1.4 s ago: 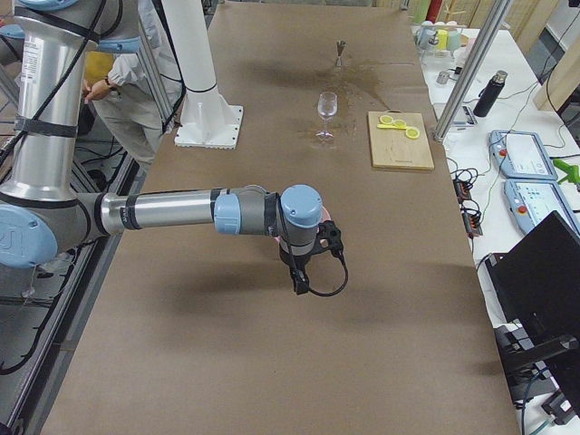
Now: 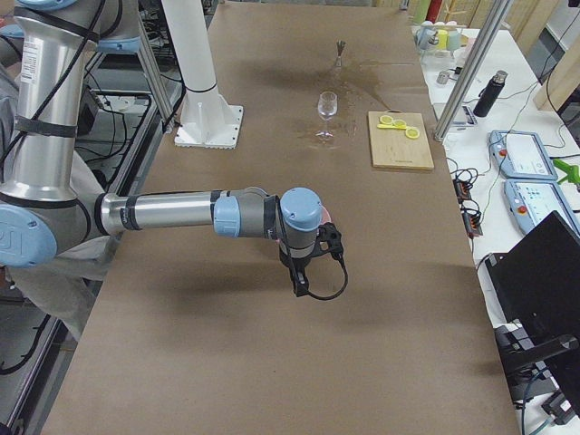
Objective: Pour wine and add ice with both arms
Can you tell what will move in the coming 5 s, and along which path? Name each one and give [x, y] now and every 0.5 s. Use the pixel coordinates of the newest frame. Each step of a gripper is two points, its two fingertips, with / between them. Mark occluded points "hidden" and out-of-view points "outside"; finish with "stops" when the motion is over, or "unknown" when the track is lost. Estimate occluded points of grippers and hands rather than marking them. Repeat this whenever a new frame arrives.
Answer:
robot's left gripper: outside outside outside outside outside [336, 4]/[333, 9] [338, 11]/[335, 16] [338, 17]/[335, 23] [334, 20]/[332, 27] [333, 26]/[331, 34] [332, 35]/[330, 43]
robot's right gripper: [289, 262]/[298, 292] [293, 258]/[302, 288] [297, 255]/[307, 284] [300, 254]/[312, 282] stops

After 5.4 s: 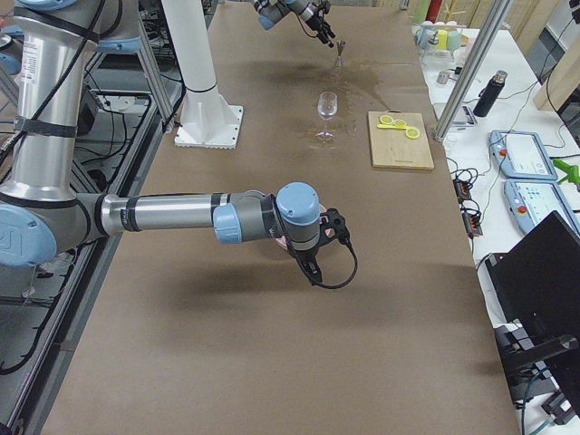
robot's left gripper: [334, 43]/[332, 52] [338, 48]/[337, 56] [341, 52]/[340, 61] [340, 56]/[340, 65] [341, 58]/[341, 64] [341, 60]/[341, 64] [341, 60]/[341, 64] [342, 61]/[341, 64] [342, 61]/[342, 63] stops

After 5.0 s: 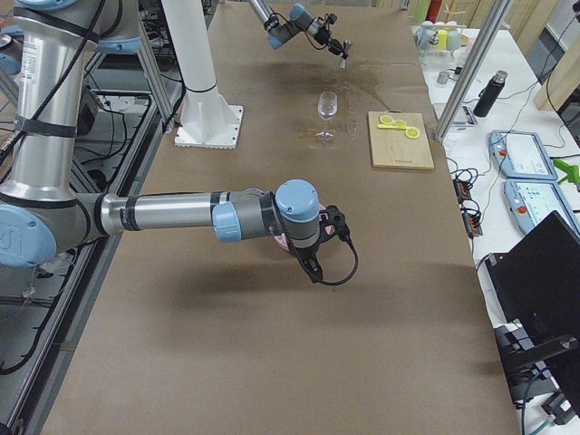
steel jigger: [345, 54] [348, 53] [351, 51] [352, 52] [346, 57] [340, 63] [334, 68] [334, 72] [333, 75] stops
robot's left gripper: [347, 62]/[346, 63] [350, 59]/[349, 61] [353, 59]/[352, 60] [355, 60]/[353, 62] [359, 59]/[357, 61] [348, 67]/[346, 70] [338, 73]/[335, 76] [340, 77]/[337, 80] [338, 82]/[336, 86] stops

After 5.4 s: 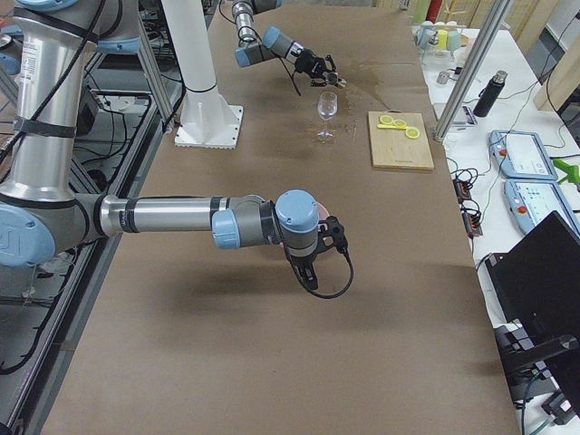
steel jigger: [334, 80] [336, 79] [337, 78] [338, 78] [338, 78] [337, 78] [337, 71] [340, 62] [347, 51] [355, 40] [361, 37]
robot's left gripper: [341, 85]/[339, 90] [343, 84]/[340, 89] [345, 82]/[342, 87] [346, 81]/[343, 85] [344, 81]/[342, 85] [342, 81]/[340, 85] [342, 76]/[339, 80] [346, 68]/[343, 73] [353, 58]/[351, 63] [358, 47]/[357, 50] [365, 40]/[365, 43]

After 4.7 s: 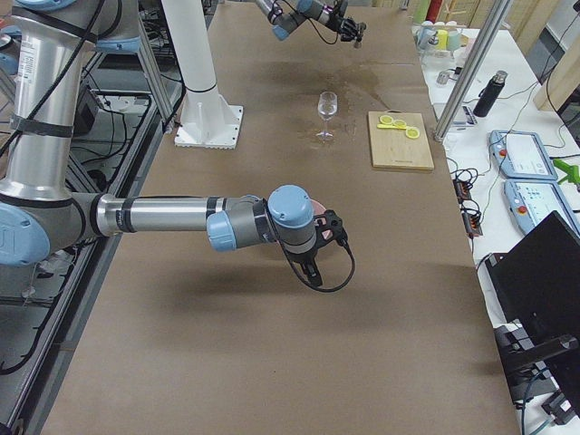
robot's left gripper: [362, 42]/[361, 45] [369, 43]/[369, 46] [370, 49]/[370, 51] [368, 48]/[369, 50] [364, 48]/[365, 50] [362, 48]/[363, 50] [361, 48]/[362, 50] [359, 46]/[362, 51] [352, 45]/[355, 53] [345, 39]/[347, 45] [343, 25]/[345, 29]
robot's right gripper: [301, 255]/[314, 283] [301, 254]/[314, 283] [303, 252]/[317, 280] [303, 251]/[317, 279] [303, 251]/[317, 278] [303, 250]/[317, 278] [303, 250]/[317, 278] [303, 249]/[318, 276] [303, 248]/[318, 276] [305, 247]/[319, 275] [307, 236]/[316, 265]

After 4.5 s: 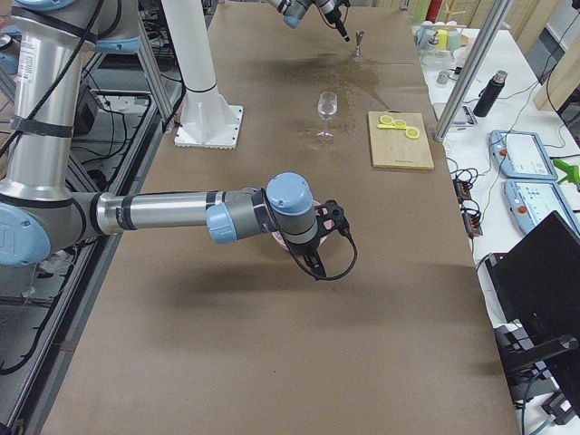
clear ice cube: hidden hidden hidden hidden [303, 227] [302, 225] [301, 223] [300, 222] [306, 186] [314, 140] [322, 94]
robot's left gripper: [345, 40]/[348, 46] [344, 26]/[346, 31] [337, 16]/[338, 20] [336, 6]/[335, 12] stops
robot's right gripper: [305, 248]/[318, 275] [307, 238]/[317, 267] [301, 220]/[308, 247] [297, 208]/[303, 232] [294, 208]/[300, 229] [292, 212]/[299, 230] [292, 218]/[298, 233] [294, 222]/[296, 227] [310, 181]/[313, 185] [315, 125]/[316, 130] [320, 93]/[320, 98]

